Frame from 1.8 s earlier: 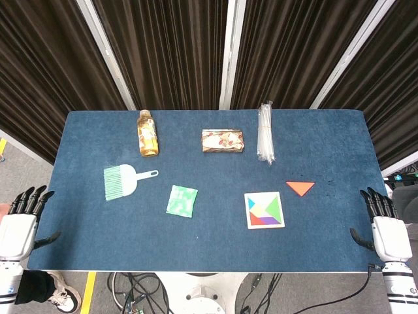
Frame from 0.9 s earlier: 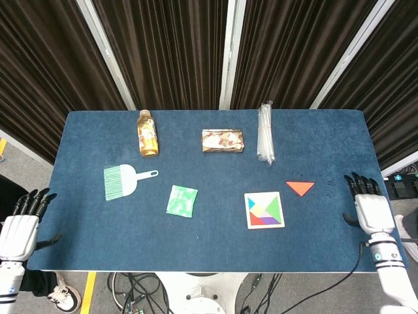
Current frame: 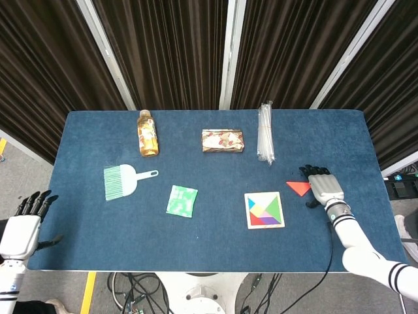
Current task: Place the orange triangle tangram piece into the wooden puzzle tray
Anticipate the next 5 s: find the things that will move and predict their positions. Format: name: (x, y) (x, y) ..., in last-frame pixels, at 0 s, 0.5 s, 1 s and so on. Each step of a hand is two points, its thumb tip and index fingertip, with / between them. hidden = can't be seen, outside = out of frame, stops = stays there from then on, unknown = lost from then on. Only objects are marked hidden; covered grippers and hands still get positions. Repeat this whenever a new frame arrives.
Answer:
orange triangle tangram piece: (300, 188) (300, 188) (302, 191) (303, 191) (301, 191) (291, 191) (276, 192) (267, 201) (264, 203) stops
left robot hand: (63, 235)/(58, 196) (63, 235)/(58, 196) (63, 235)/(59, 196) (63, 235)/(59, 196) (63, 235)/(58, 196) (62, 236)/(56, 196) (60, 236)/(55, 196) (56, 237)/(50, 196) stops
right robot hand: (306, 203)/(300, 168) (302, 203)/(296, 179) (301, 202)/(298, 183) (302, 201)/(299, 184) (299, 200)/(296, 184) (289, 199)/(284, 184) (273, 201)/(268, 186) (267, 209)/(261, 194) (265, 211)/(259, 196) (264, 212)/(257, 196) (263, 212)/(254, 188)

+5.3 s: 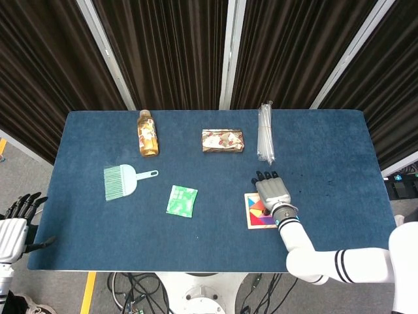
left robot hand: (56, 237)/(48, 198) (58, 238)/(53, 198) stops
right robot hand: (263, 212)/(252, 181) (273, 208)/(260, 174) (277, 209)/(263, 178) (273, 212)/(259, 185) (272, 215)/(260, 194) (271, 214)/(262, 198) (271, 213)/(265, 199) (272, 209)/(266, 196) stops

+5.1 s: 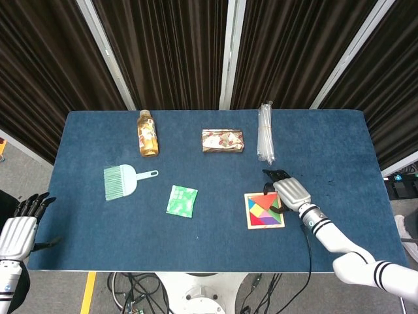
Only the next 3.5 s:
right robot hand: (270, 207)/(265, 194) (270, 206)/(266, 193) (269, 206)/(264, 193) (267, 207)/(263, 194) (267, 208)/(258, 184) (272, 208)/(262, 173) (304, 217)/(301, 178) (341, 232)/(346, 192)

